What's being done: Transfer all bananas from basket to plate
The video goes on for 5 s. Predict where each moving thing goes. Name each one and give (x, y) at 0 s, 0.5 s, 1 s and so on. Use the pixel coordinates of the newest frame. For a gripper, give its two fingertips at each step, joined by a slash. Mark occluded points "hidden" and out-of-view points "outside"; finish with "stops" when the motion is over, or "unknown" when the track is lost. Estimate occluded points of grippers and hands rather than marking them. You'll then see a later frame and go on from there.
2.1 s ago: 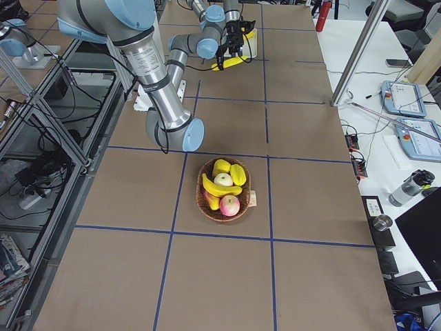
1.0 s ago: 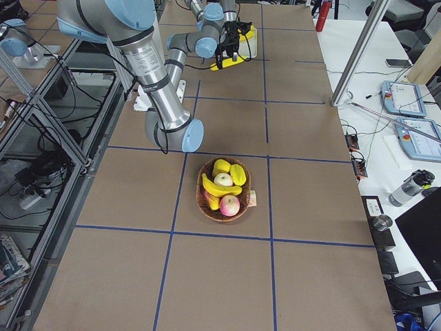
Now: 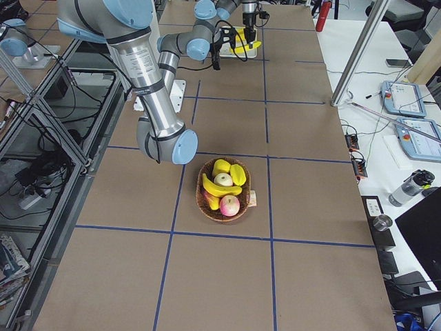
yellow banana: (220, 188) (220, 188) (220, 188) (220, 188) (220, 188) (220, 188) (220, 188) (220, 188) (220, 188) (224, 185) (239, 171)
robot's left gripper: (246, 50)/(248, 51) (242, 43)/(243, 45) (240, 40)/(242, 44) (241, 37)/(245, 43) (244, 38)/(248, 43) stops
robot's right gripper: (218, 54)/(218, 69) (222, 61)/(222, 76) (224, 64)/(223, 80) (225, 81)/(225, 97) (225, 111)/(224, 128) (227, 149)/(221, 168) (223, 171)/(214, 190) (217, 182)/(207, 200) (214, 181)/(205, 198) (212, 183)/(206, 196) (220, 181)/(216, 190)

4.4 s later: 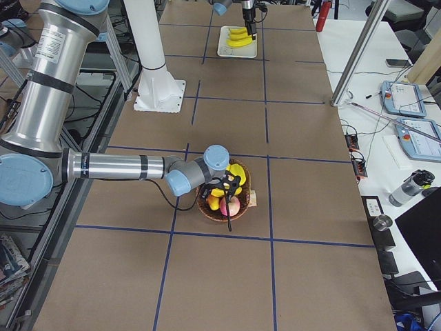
yellow banana: (220, 188) (236, 175) (251, 161) (254, 137) (251, 109) (248, 82) (244, 70) (239, 68) stops
robot's left gripper: (246, 38)/(251, 42) (246, 38)/(251, 42) (247, 38)/(251, 42) (248, 40)/(252, 43) (248, 45)/(254, 45) (244, 48)/(253, 46) (240, 56)/(248, 53) (233, 63)/(242, 60) (231, 66)/(240, 64) (233, 68)/(242, 66) (237, 69)/(240, 68)
robot's right gripper: (213, 182)/(205, 198) (217, 182)/(213, 190) (235, 166)/(231, 176) (252, 123)/(251, 132) (255, 94)/(255, 101) (242, 76)/(241, 83) (229, 70)/(228, 76) (225, 68)/(224, 74) stops

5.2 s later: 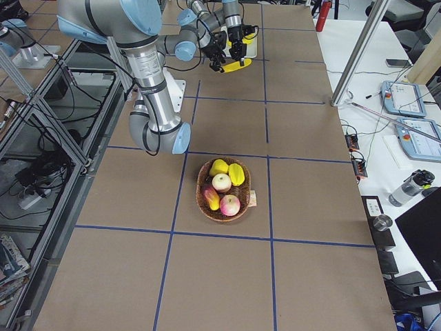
yellow banana: (236, 66) (236, 66) (240, 60) (244, 54) (242, 51) stops
robot's left gripper: (237, 69)/(240, 68) (238, 69)/(241, 68) (242, 67)/(244, 67) (244, 57)/(246, 59) (245, 44)/(247, 46) (243, 43)/(246, 46) (241, 40)/(246, 46) (245, 30)/(248, 35) (248, 14)/(250, 19) (247, 0)/(248, 5) outside
robot's right gripper: (224, 64)/(223, 72) (222, 55)/(221, 69) (218, 52)/(217, 68) (223, 63)/(222, 78) (240, 87)/(242, 100) (254, 113)/(259, 128) (258, 133)/(264, 150) (260, 165)/(267, 185) (254, 183)/(259, 204) (248, 198)/(251, 221) (243, 204)/(245, 227)

